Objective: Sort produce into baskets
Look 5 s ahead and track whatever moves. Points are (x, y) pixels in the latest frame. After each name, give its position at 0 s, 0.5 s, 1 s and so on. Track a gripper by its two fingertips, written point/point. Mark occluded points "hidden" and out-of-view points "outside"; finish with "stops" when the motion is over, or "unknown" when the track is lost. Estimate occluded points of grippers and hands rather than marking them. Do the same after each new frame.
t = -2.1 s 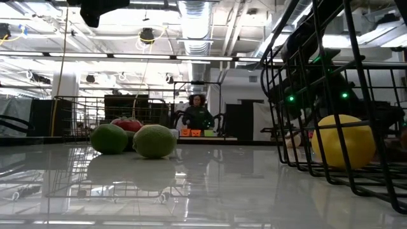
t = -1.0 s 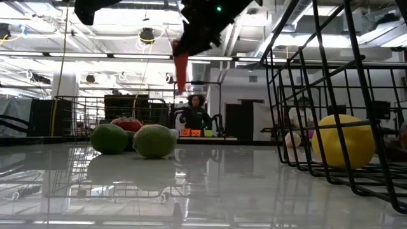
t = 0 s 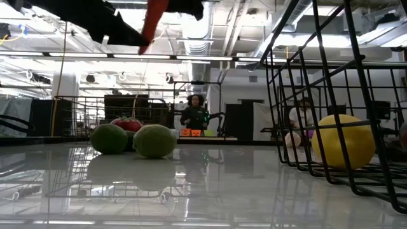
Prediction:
orange carrot: (153, 19) (149, 15) (141, 22) (132, 36) (122, 51) hidden hidden hidden hidden hidden hidden
robot's left gripper: (147, 41)/(150, 45) (149, 43)/(150, 46) (149, 44)/(149, 45) (132, 53)/(133, 55) (107, 79)/(109, 80) (102, 84)/(109, 88) (114, 89)/(121, 92) (127, 86)/(130, 84) (130, 79)/(131, 75) stops
robot's right gripper: outside/(159, 6) outside outside/(164, 4) outside/(197, 20) outside/(208, 14) (223, 5)/(227, 24) (242, 31)/(244, 43) (249, 41)/(250, 46) (326, 88)/(322, 89) (402, 119)/(380, 113) outside/(403, 121)

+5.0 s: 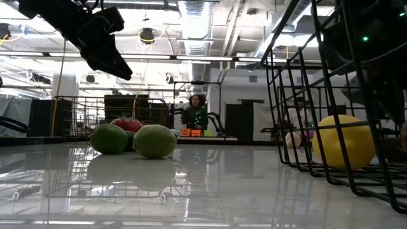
dark red sweet potato: (390, 149) (383, 144) hidden (375, 142) (375, 142) (375, 142) (375, 142) (377, 144) (379, 146) (382, 147) (385, 148)
black wire basket: (350, 108) (345, 107) (336, 102) (334, 102) (333, 102) (330, 102) (333, 102) (338, 105) (343, 108) stops
yellow lemon: (343, 141) (330, 141) (300, 140) (311, 141) (312, 141) (309, 141) (307, 140) (319, 141) (334, 141) (338, 142) (343, 142)
dark purple-brown fruit: (405, 137) (399, 139) (376, 135) (391, 134) (390, 134) (381, 134) (381, 134) (390, 135) (401, 136) stops
robot's right gripper: outside/(403, 121) outside/(392, 120) (405, 136)/(381, 126) outside/(379, 121) (395, 125)/(379, 110) (290, 104)/(297, 101) (267, 119)/(270, 121) (268, 100)/(267, 111) (292, 94)/(285, 110) (333, 119)/(323, 127) (357, 124)/(339, 136)

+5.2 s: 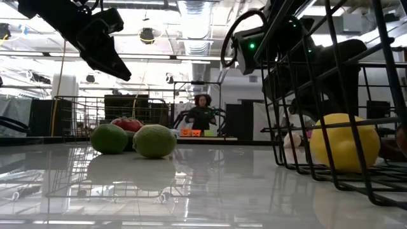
dark red sweet potato: (387, 149) (387, 149) (387, 149) (387, 149) (381, 147) (368, 143) (360, 142) (355, 141) (351, 141) (286, 117) (220, 76)
black wire basket: (347, 107) (347, 107) (347, 107) (347, 107) (351, 105) (360, 100) stops
yellow lemon: (345, 142) (345, 142) (345, 142) (345, 142) (358, 142) (391, 142) (398, 142) stops
robot's left gripper: (129, 80)/(130, 77) (129, 80)/(130, 77) (129, 80)/(130, 77) (129, 80)/(130, 77) (129, 80)/(130, 77) (129, 80)/(130, 77) (129, 80)/(130, 77) (129, 80)/(130, 77) (129, 80)/(130, 77) (152, 56)/(155, 51) (171, 60)/(175, 54)
robot's right gripper: (357, 124)/(338, 136) (376, 112)/(361, 123) (393, 106)/(376, 117) (395, 115)/(378, 125) (406, 126)/(390, 133) (398, 143)/(382, 143) (375, 144)/(366, 141) (359, 144)/(359, 142) (351, 153)/(351, 149) (271, 121)/(274, 120) (200, 50)/(205, 54)

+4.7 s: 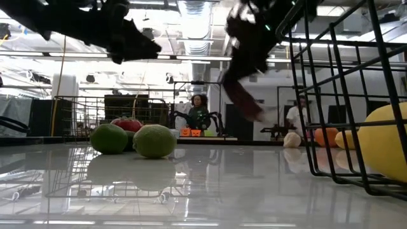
dark red sweet potato: (243, 101) (205, 60) (197, 47) (188, 41) (172, 47) (148, 59) (139, 97) (141, 109) hidden hidden hidden
black wire basket: (362, 99) (362, 99) (362, 99) (362, 99) (362, 99) (362, 99) (362, 99) (362, 99) (358, 103) stops
yellow lemon: (398, 142) (398, 142) (398, 142) (398, 142) (398, 142) (398, 142) (398, 142) (398, 142) (382, 143) (375, 144) (375, 144)
robot's left gripper: (159, 56)/(162, 51) (182, 66)/(186, 60) (200, 61)/(207, 56) (201, 60)/(204, 57) (167, 53)/(172, 53) (146, 68)/(151, 69) (138, 96)/(146, 98) (137, 97)/(148, 99) (135, 80)/(147, 79) (135, 75)/(146, 73) (142, 78)/(150, 73)
robot's right gripper: (222, 83)/(227, 86) (194, 36)/(199, 39) (186, 19)/(190, 22) (184, 16)/(191, 22) (214, 5)/(223, 16) (233, 9)/(236, 27) (292, 1)/(278, 33) (367, 36)/(332, 65) (380, 99)/(351, 102) (345, 49)/(322, 66) (299, 67)/(292, 68)

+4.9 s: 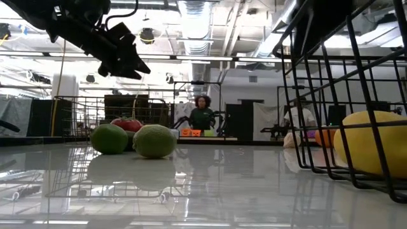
white garlic bulb: (293, 140) (293, 140) (293, 140) (292, 140) (291, 140) (288, 140) (279, 140) (270, 139) (261, 120) (252, 100) (242, 59)
robot's left gripper: (141, 78)/(150, 73) (141, 80)/(150, 74) (140, 83)/(148, 78) (134, 86)/(142, 81) (135, 85)/(143, 79) (136, 84)/(143, 78) (136, 84)/(143, 78) (136, 84)/(143, 78) (136, 84)/(143, 78) (135, 84)/(143, 79) (152, 65)/(148, 52)
robot's right gripper: (304, 59)/(294, 62) (285, 105)/(291, 101) (274, 126)/(287, 122) (285, 130)/(303, 128) (284, 128)/(303, 129) (277, 139)/(296, 141) (271, 145)/(287, 147) (267, 146)/(275, 147) (267, 147)/(268, 147) (262, 122)/(262, 123) (257, 69)/(257, 71)

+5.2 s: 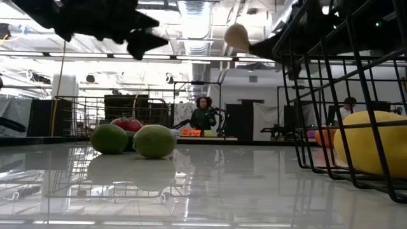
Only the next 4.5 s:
white garlic bulb: (237, 38) (203, 5) (189, 10) (186, 14) (186, 16) (178, 30) (153, 64) (126, 104) hidden hidden
robot's left gripper: (168, 42)/(161, 26) (191, 34)/(187, 18) (202, 21)/(197, 2) (201, 21)/(199, 8) (201, 20)/(200, 10) (193, 33)/(192, 26) (144, 62)/(152, 65) (127, 87)/(137, 91) (156, 73)/(166, 67) (146, 72)/(148, 64)
robot's right gripper: (249, 50)/(249, 52) (217, 20)/(217, 22) (202, 27)/(203, 29) (202, 28)/(202, 30) (201, 29)/(203, 35) (216, 20)/(221, 37) (217, 33)/(224, 50) (218, 33)/(225, 51) (244, 10)/(248, 28) (262, 3)/(263, 20)

